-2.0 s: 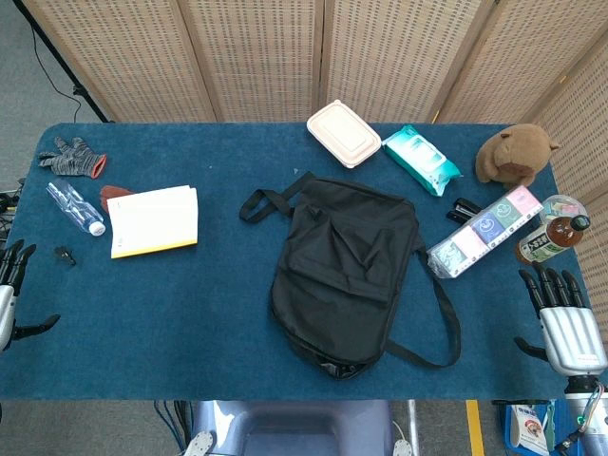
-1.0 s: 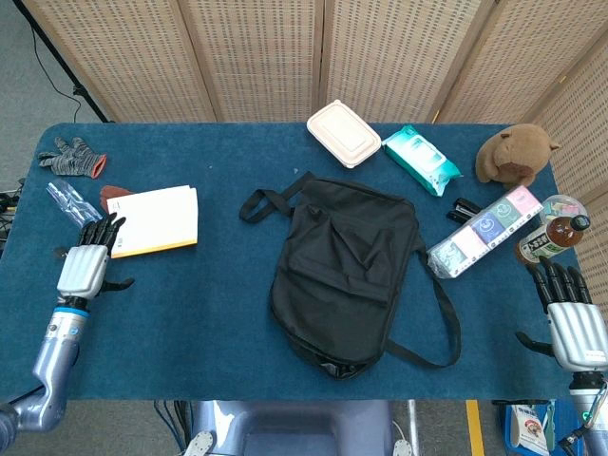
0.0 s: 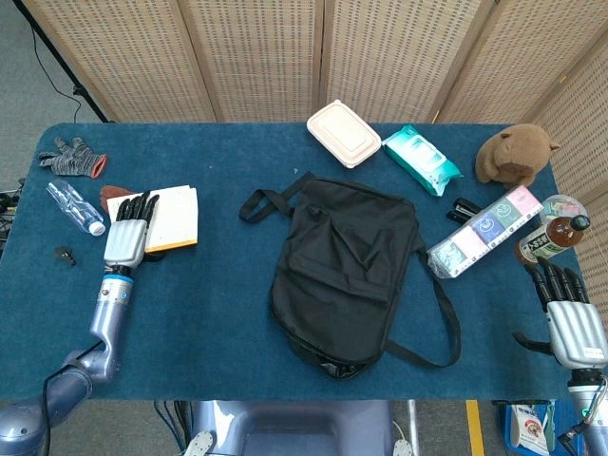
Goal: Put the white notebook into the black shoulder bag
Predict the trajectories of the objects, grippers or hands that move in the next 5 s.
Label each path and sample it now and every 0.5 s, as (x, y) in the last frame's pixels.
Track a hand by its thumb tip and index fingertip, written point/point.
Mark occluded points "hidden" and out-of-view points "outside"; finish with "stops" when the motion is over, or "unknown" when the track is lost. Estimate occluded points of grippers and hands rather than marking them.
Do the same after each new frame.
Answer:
white notebook with yellow spine: (154, 221) (154, 217) (152, 212) (149, 193) (157, 171) (154, 164) (140, 163) (131, 162) (126, 162) (127, 163) (151, 180)
left robot hand: (169, 250)/(158, 196) (163, 242)/(159, 220) (153, 233)/(149, 229) (146, 213)/(143, 210) (150, 195)/(147, 191) (148, 190)/(146, 185) (135, 188)/(133, 183) (128, 187)/(125, 182) (123, 187)/(121, 182) (123, 190)/(120, 184) (139, 209)/(136, 202)
right robot hand: (513, 333)/(525, 264) (511, 335)/(523, 266) (504, 344)/(511, 274) (463, 347)/(456, 279) (402, 353)/(386, 289) (361, 367)/(341, 309) (331, 363)/(309, 312) (316, 359)/(296, 317) (316, 348)/(300, 320) (319, 331)/(306, 313) (328, 307)/(318, 291)

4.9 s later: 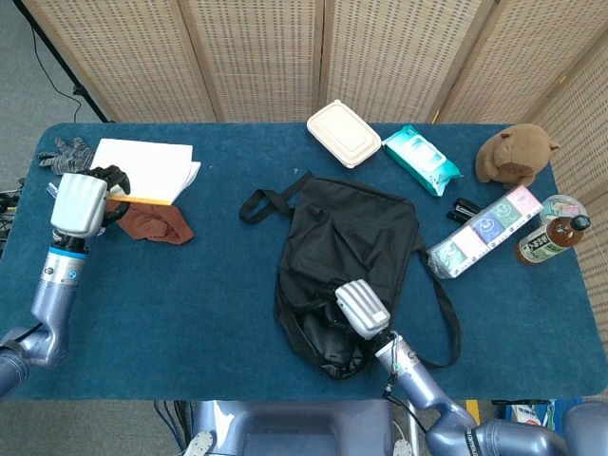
white notebook with yellow spine: (140, 171) (197, 218) (234, 267) (274, 319) (307, 351) (322, 352) (333, 342) (337, 328) (337, 316) (332, 297) (332, 286)
left robot hand: (130, 199)/(127, 193) (172, 247)/(173, 237) (207, 289)/(207, 280) (240, 325)/(246, 328) (272, 350)/(282, 357) (293, 352)/(302, 361) (313, 343)/(321, 351) (320, 326)/(329, 332) (324, 309)/(331, 314) (319, 290)/(326, 292) (323, 278)/(331, 276)
right robot hand: (326, 312)/(316, 297) (335, 288)/(324, 263) (339, 263)/(326, 240) (337, 258)/(324, 235) (335, 256)/(322, 231) (339, 251)/(325, 227) (342, 253)/(328, 229) (341, 268)/(327, 243) (339, 275)/(325, 251) stops

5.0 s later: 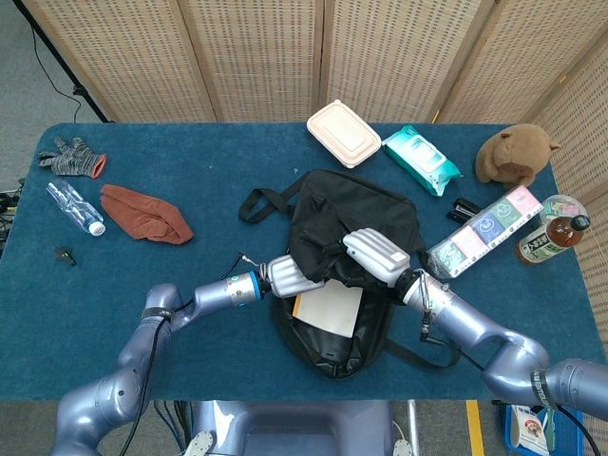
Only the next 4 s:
left robot hand: (323, 278)/(331, 276) (318, 288)/(339, 280) (302, 303)/(326, 297) (264, 283)/(295, 267) (205, 214)/(218, 181) (178, 213)/(184, 168) (126, 241)/(117, 178) (82, 276)/(52, 208) (59, 304)/(29, 237)
right robot hand: (341, 272)/(327, 248) (345, 266)/(331, 242) (346, 258)/(332, 233) (340, 267)/(327, 243) (317, 310)/(300, 288) (341, 325)/(312, 262) (414, 303)/(396, 235) (473, 300)/(459, 232) (500, 314)/(502, 247)

